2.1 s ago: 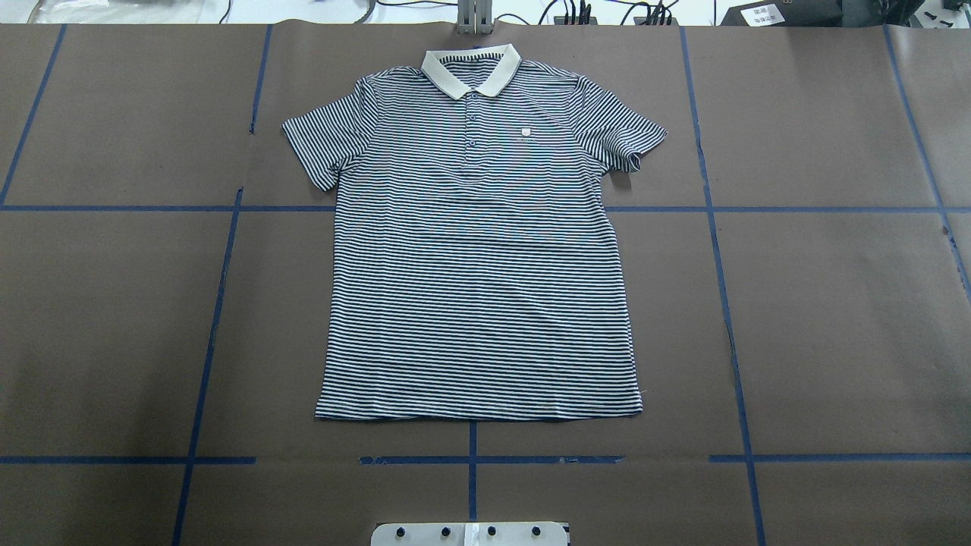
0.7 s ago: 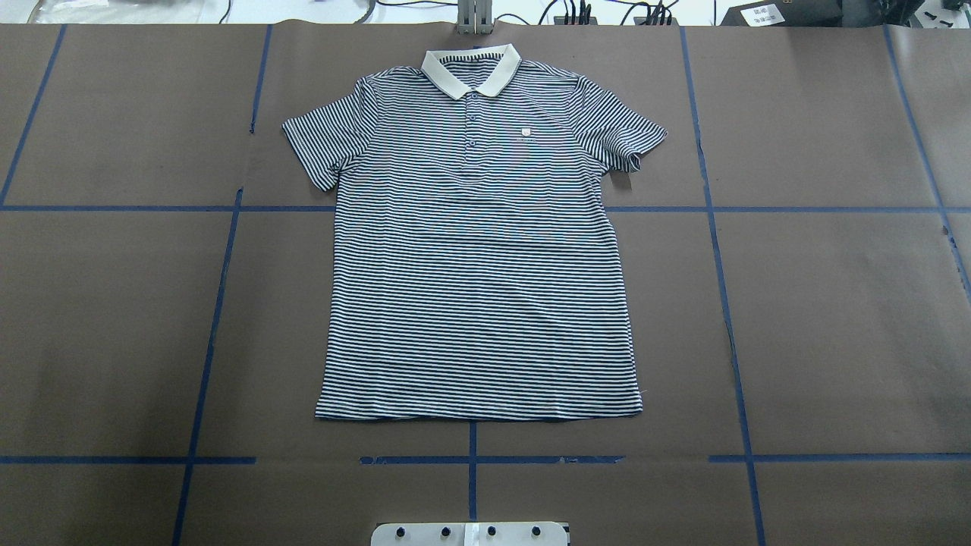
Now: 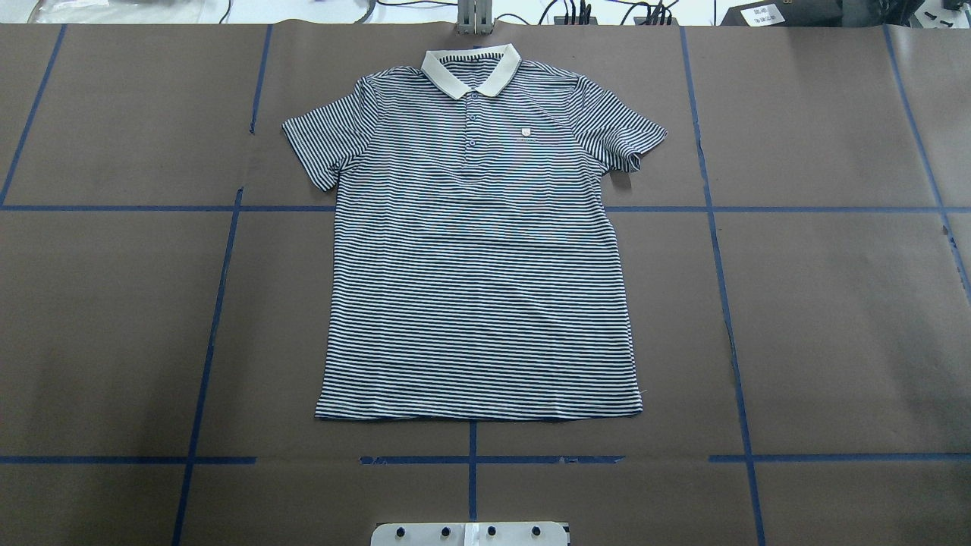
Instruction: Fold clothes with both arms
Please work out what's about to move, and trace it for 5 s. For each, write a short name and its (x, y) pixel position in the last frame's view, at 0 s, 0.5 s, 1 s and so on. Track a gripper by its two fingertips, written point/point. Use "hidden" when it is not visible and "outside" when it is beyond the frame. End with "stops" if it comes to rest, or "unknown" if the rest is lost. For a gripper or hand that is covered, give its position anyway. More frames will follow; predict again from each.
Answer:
robot's left gripper: outside outside outside outside outside outside outside outside outside outside (47, 164)/(92, 164)
robot's right gripper: outside (810, 168)/(862, 170) (655, 122)/(699, 138) (636, 118)/(672, 134) (644, 124)/(674, 138) (659, 133)/(660, 133) (614, 118)/(615, 118) (549, 115)/(549, 115) (541, 108)/(542, 108) (531, 103)/(543, 108) (511, 105)/(559, 126)

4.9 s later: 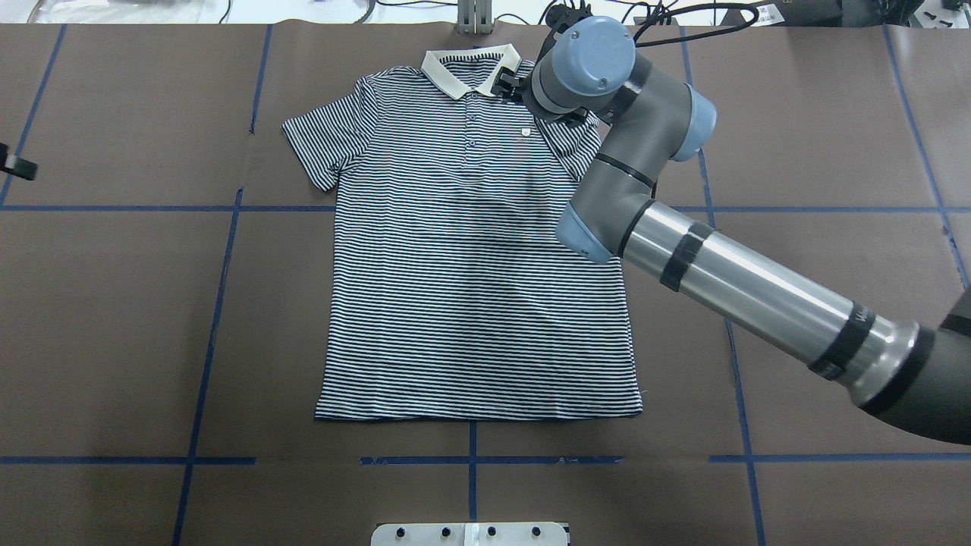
robot's left gripper: outside/(33, 174) (145, 140)/(195, 136) (210, 123)/(254, 121) (252, 118)/(286, 118) (270, 122)/(301, 124) (277, 124)/(304, 125) (294, 123)/(298, 123) (344, 105)/(345, 105) (401, 126)/(402, 126) (397, 120)/(398, 120) (402, 122)/(432, 118)
robot's right gripper: (510, 101)/(547, 118) (553, 108)/(602, 130) (593, 116)/(642, 137) (614, 137)/(662, 156) (624, 144)/(671, 162) (631, 150)/(677, 167) (635, 153)/(681, 170) (634, 153)/(681, 170) (633, 155)/(679, 172) (634, 154)/(680, 171) (628, 160)/(674, 179)

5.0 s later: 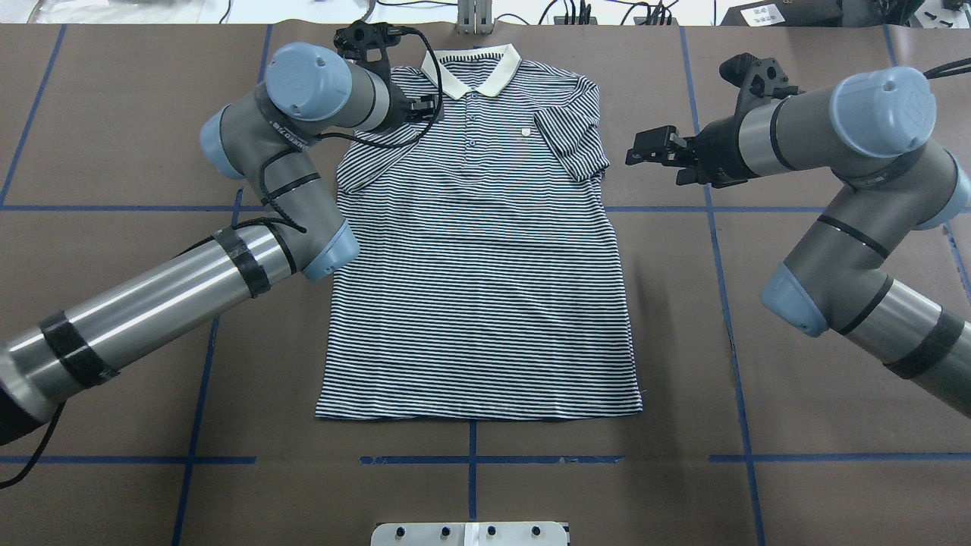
robot's left gripper: (402, 121)/(432, 118) (373, 173)/(414, 169) (332, 202)/(374, 196) (331, 206)/(373, 201) (331, 208)/(373, 202) (330, 208)/(373, 203) (330, 207)/(373, 201) (328, 208)/(371, 202) (327, 209)/(371, 203) (328, 209)/(371, 202) (343, 242)/(387, 230)
robot's right gripper: (628, 160)/(674, 178) (558, 244)/(603, 273) (559, 354)/(606, 389) (625, 403)/(666, 436) (626, 404)/(660, 431) (629, 392)/(662, 419) (612, 386)/(644, 412) (615, 384)/(645, 409) (625, 386)/(650, 405) (631, 397)/(633, 398) (628, 387)/(629, 388)

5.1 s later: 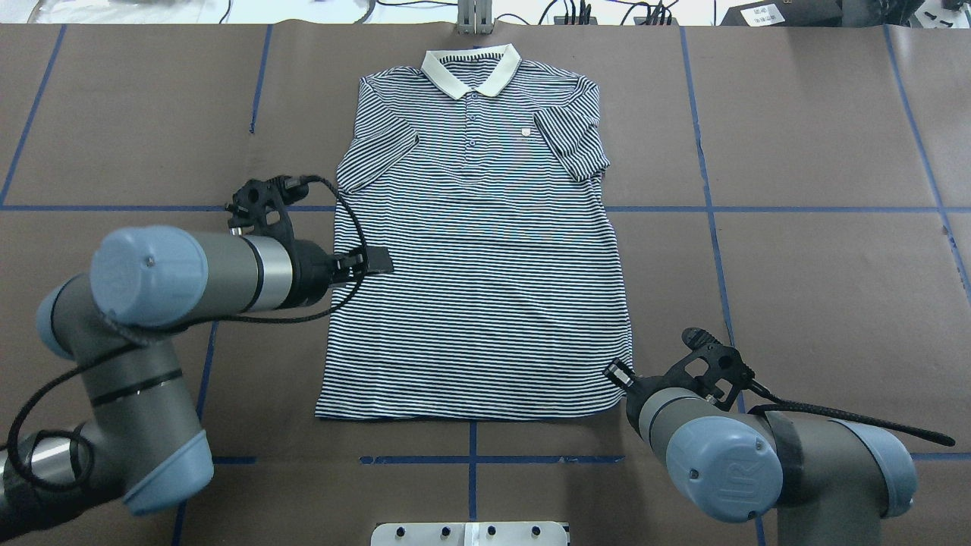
striped polo shirt: (476, 246) (476, 246) (476, 246) (476, 246) (476, 246) (476, 246) (476, 246) (480, 274) (482, 297) (481, 263) (479, 229)
robot's left gripper: (345, 273)/(389, 260) (315, 358)/(359, 343) (304, 395)/(347, 382) (305, 410)/(345, 399) (306, 413)/(342, 403) (313, 412)/(336, 406) (330, 408)/(331, 408) (329, 431)/(329, 431) (311, 456)/(312, 456) (339, 343)/(340, 342) (342, 233)/(343, 233)
robot's right gripper: (629, 383)/(630, 384) (630, 380)/(631, 381) (631, 381)/(632, 381) (631, 381)/(632, 382) (632, 381)/(633, 382) (632, 381)/(633, 382) (633, 381)/(634, 382) (648, 402)/(649, 403) (665, 433)/(666, 434) (636, 352)/(637, 353) (630, 241)/(631, 241)

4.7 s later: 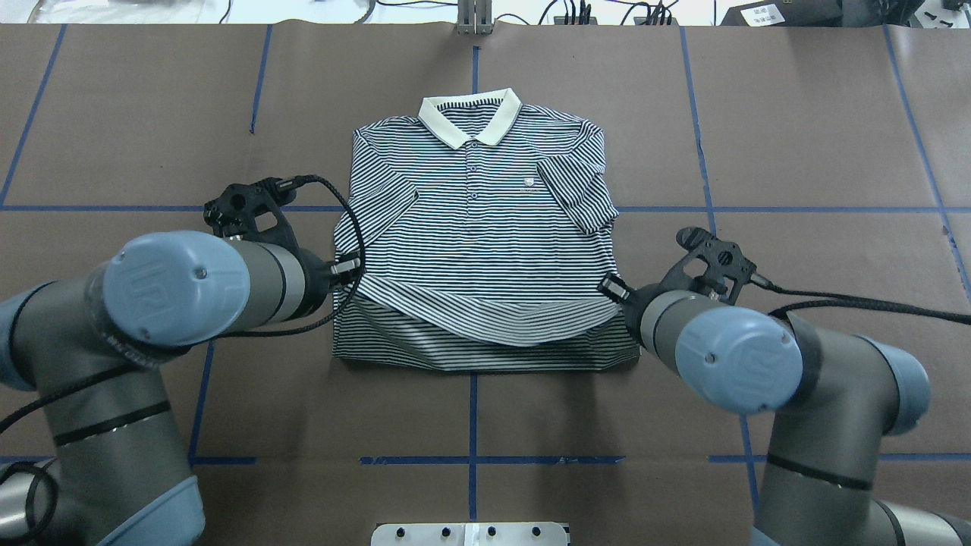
striped polo shirt: (479, 241) (478, 219) (478, 206) stops
robot's left gripper: (340, 284)/(340, 284) (339, 199)/(340, 199) (337, 155)/(338, 155) (332, 139)/(333, 139) (337, 133)/(337, 132) (336, 137)/(345, 134) (338, 139)/(351, 133) stops
robot's right gripper: (626, 303)/(627, 303) (626, 195)/(627, 196) (617, 142)/(618, 143) (609, 131)/(610, 131) (609, 132)/(609, 133) (595, 123)/(607, 132) (597, 129)/(621, 150) (619, 209)/(650, 236) (608, 240)/(638, 268) (606, 253)/(634, 278) (622, 266)/(624, 268)

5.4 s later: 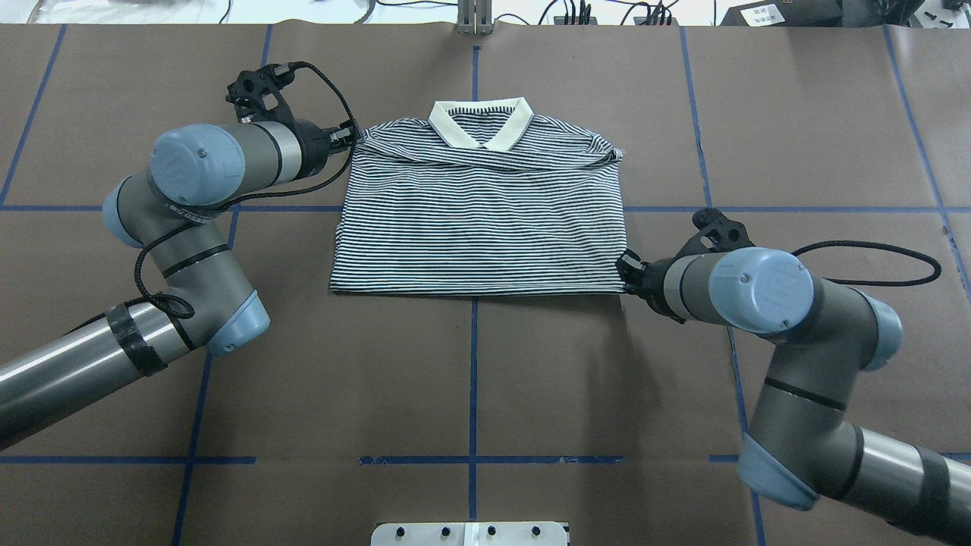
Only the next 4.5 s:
striped polo shirt: (484, 208) (553, 306) (585, 368) (589, 382) stops
robot's left gripper: (346, 143)/(362, 136) (372, 160)/(388, 152) (387, 184)/(402, 175) (387, 253)/(404, 241) (386, 354)/(410, 341) (384, 378)/(410, 365) (390, 380)/(415, 367) (389, 379)/(414, 367) (390, 377)/(411, 366) (397, 358)/(399, 357)
robot's right gripper: (629, 287)/(630, 287) (676, 425)/(677, 426) (695, 532)/(706, 538) (670, 471)/(725, 502) (650, 312)/(700, 349) (644, 284)/(693, 322) stops

